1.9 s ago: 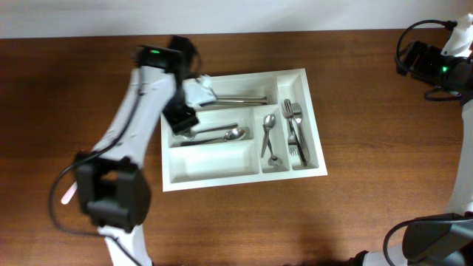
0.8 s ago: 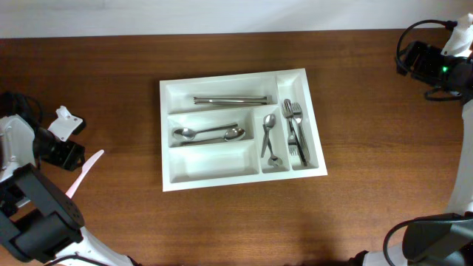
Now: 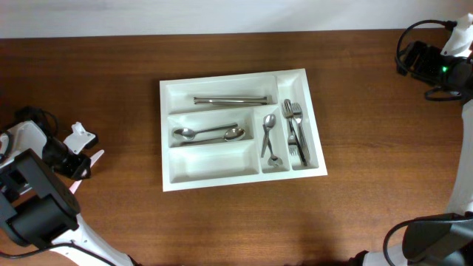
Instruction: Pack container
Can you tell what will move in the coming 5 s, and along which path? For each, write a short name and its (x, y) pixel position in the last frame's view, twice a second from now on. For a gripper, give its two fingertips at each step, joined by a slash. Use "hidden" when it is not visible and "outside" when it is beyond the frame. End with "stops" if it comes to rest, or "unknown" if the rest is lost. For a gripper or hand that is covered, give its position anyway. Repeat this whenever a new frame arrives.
pale pink plastic knife: (84, 176) (83, 176) (84, 175) (89, 155) (135, 128) (179, 114) (215, 154) (214, 158) stops
robot's left gripper: (72, 171)/(85, 176) (75, 173)/(82, 176) (80, 175)/(82, 176) (86, 152)/(88, 153) (119, 97)/(121, 100) (189, 112)/(190, 114) (216, 148)/(216, 150) (212, 143)/(213, 161) (199, 81)/(217, 116) (64, 97)/(111, 103) (18, 117)/(67, 112)

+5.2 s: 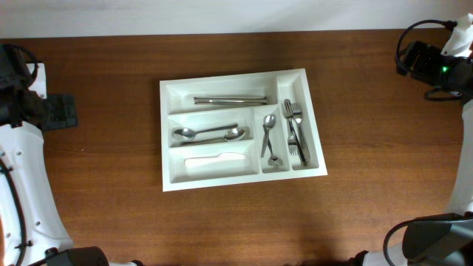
robot's left gripper: (18, 117)/(67, 112) (18, 117)/(67, 112) (18, 117)/(67, 112) (18, 117)/(67, 112) (18, 117)/(67, 112) (18, 117)/(67, 112) (18, 117)/(67, 111) (31, 102)/(92, 101) (67, 145)/(122, 140) (102, 166)/(147, 165) (108, 169)/(150, 168)
robot's right gripper: (397, 56)/(433, 70) (366, 52)/(408, 56) (352, 118)/(397, 116) (325, 172)/(362, 165) (319, 178)/(355, 170) stops

